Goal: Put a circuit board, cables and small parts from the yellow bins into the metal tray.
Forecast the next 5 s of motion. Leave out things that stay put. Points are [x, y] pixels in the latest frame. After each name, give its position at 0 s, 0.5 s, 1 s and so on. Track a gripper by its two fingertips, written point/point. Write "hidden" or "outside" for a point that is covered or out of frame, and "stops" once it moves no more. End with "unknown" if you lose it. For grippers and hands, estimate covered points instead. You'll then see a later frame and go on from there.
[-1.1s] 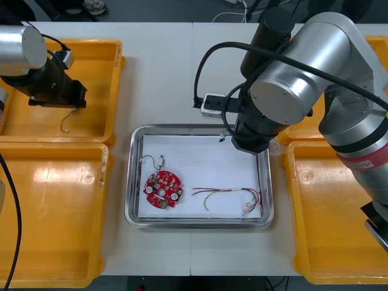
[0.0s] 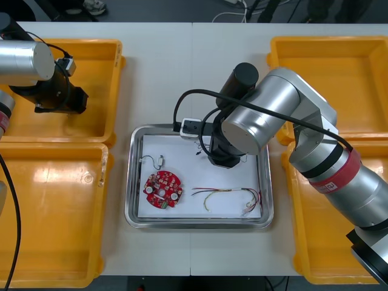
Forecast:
small silver motor with wire: hidden hidden [70, 118] [63, 118] [78, 127] [111, 139] [140, 152] [161, 161] [169, 165] stops
robot's left gripper: [80, 110]/[72, 109] [78, 111]/[74, 111] [71, 110]/[66, 110] [60, 108]/[56, 107] [79, 111]/[75, 110] [112, 122]/[107, 122] [140, 139]/[135, 139] [160, 145]/[156, 145] [167, 153]/[163, 153] [175, 152]/[157, 150] [176, 151]/[158, 149]
robot's right gripper: [216, 147]/[216, 146] [217, 149]/[217, 148] [219, 152]/[220, 145] [218, 157]/[222, 139] [230, 164]/[234, 146] [255, 133]/[264, 118] [300, 100]/[316, 88] [343, 101]/[364, 93] [382, 113]/outside outside outside

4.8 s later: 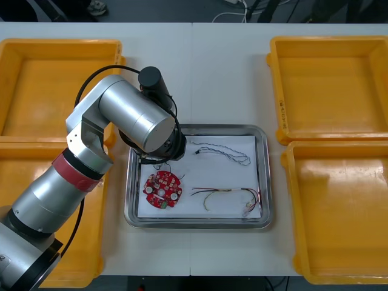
robot's left gripper: [176, 151]/[158, 149] [167, 151]/[148, 150] [138, 133]/[118, 134] [90, 119]/[69, 120] [59, 132]/[37, 132] [46, 154]/[25, 154] [33, 165]/[10, 166] [28, 155]/[5, 156] [21, 152]/outside stops
robot's right gripper: outside outside outside outside outside outside outside [387, 164]/outside stops

